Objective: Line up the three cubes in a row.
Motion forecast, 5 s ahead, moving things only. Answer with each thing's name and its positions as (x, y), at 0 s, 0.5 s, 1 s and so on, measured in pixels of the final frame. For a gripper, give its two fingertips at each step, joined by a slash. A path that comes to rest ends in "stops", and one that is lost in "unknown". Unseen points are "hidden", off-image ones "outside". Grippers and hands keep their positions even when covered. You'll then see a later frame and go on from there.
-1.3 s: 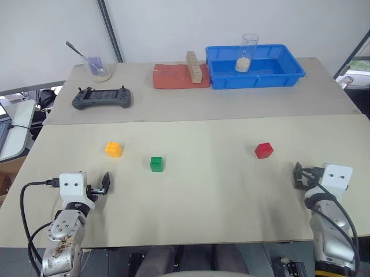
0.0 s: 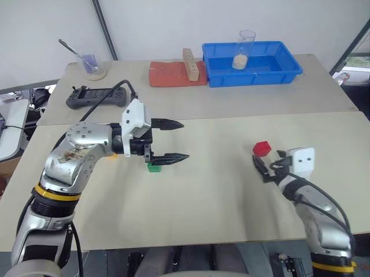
red cube: (262, 149) (250, 153) (236, 159) (231, 169) (233, 172) (235, 171) (240, 173) (245, 174) (243, 173) stops
green cube: (154, 165) (153, 165) (152, 165) (153, 165) (154, 164) (156, 164) (160, 163) (166, 162) (167, 163) (170, 159) (194, 163)
yellow cube: (110, 150) hidden hidden (110, 150) (109, 150) (111, 150) (117, 147) (123, 145) (120, 146) (119, 147) (117, 147)
left gripper: (184, 126)/(190, 156) (181, 134)/(185, 164) (174, 143)/(177, 175) (171, 159)/(173, 192) (172, 166)/(174, 200) (166, 164)/(174, 192) (151, 165)/(168, 181) (147, 162)/(168, 171) (156, 162)/(173, 168) (165, 156)/(177, 163) (193, 158)/(199, 169)
right gripper: (253, 155)/(277, 150) (239, 160)/(257, 153) (227, 165)/(239, 155) (225, 176)/(231, 163) (230, 184)/(229, 164) (230, 181)/(228, 157) (216, 172)/(216, 145) (208, 167)/(209, 137) (209, 166)/(210, 137) (212, 165)/(214, 135) (229, 167)/(233, 139)

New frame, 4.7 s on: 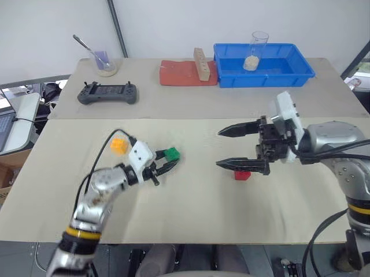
green cube: (172, 155) (209, 168) (220, 172) (220, 174) stops
yellow cube: (119, 147) (116, 147) (118, 147) (117, 147) (116, 147) (117, 147) (116, 147) (128, 147) (150, 148) (179, 161) (196, 172)
left gripper: (169, 151)/(179, 160) (209, 163)/(213, 175) (220, 165)/(225, 178) (222, 162)/(225, 187) (171, 153)/(183, 171) (108, 147)/(130, 156) (105, 143)/(124, 148) (124, 140)/(134, 145) (148, 140)/(155, 148) (181, 152)/(183, 164) (200, 164)/(198, 178)
right gripper: (216, 163)/(218, 133) (238, 170)/(243, 143) (239, 170)/(245, 143) (239, 172)/(245, 145) (221, 166)/(225, 137) (200, 158)/(201, 129) (197, 157)/(199, 128) (204, 161)/(208, 131) (214, 166)/(219, 135) (225, 178)/(229, 146) (225, 177)/(231, 144)

